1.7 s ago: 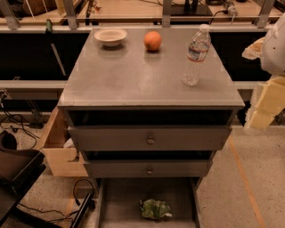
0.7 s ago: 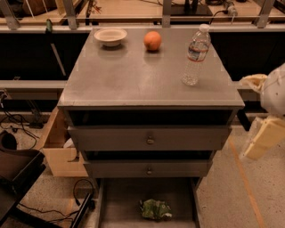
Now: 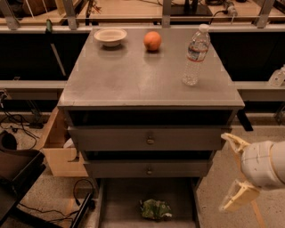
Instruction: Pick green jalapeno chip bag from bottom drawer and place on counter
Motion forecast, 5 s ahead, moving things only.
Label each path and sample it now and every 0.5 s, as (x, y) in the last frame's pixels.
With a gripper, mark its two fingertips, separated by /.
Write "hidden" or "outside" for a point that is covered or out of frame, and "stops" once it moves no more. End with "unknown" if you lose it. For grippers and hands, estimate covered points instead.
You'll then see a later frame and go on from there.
white gripper with yellow fingers: (222, 135)/(221, 209) (217, 144)/(216, 215) (215, 147)/(213, 218) (198, 159)/(192, 223) (187, 168)/(179, 225) (177, 177)/(170, 226) (168, 185)/(161, 226) (165, 185)/(158, 226) (159, 186)/(153, 226) (155, 189)/(149, 226) (151, 193)/(147, 220)

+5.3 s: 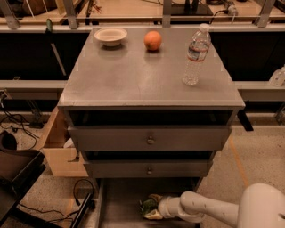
green jalapeno chip bag: (155, 209) (153, 210) (152, 210) (151, 211) (150, 209) (152, 202) (159, 189) (157, 177) (154, 169) (154, 153) (158, 121)
white gripper with yellow fingers: (149, 196)/(145, 216) (147, 202)/(145, 213) (144, 205)/(144, 211) (143, 205)/(143, 211) (142, 202)/(142, 208) (144, 193)/(145, 201) (152, 178)/(152, 186) (151, 165)/(151, 174) (149, 156)/(148, 166) (149, 139)/(148, 150) (152, 103)/(150, 115)

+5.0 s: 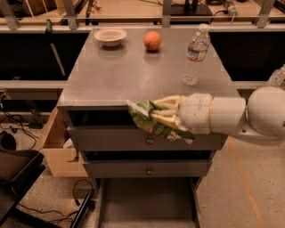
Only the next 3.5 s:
green jalapeno chip bag: (158, 121) (156, 81) (144, 50) (121, 35) (116, 32) (114, 38) (110, 55) (103, 83)
white gripper with yellow fingers: (152, 103)/(150, 115) (148, 61)/(146, 74) (136, 30)/(133, 44) (116, 15)/(114, 28) (111, 13)/(109, 26) (109, 12)/(106, 29) (106, 9)/(101, 38) (125, 0)/(108, 57)

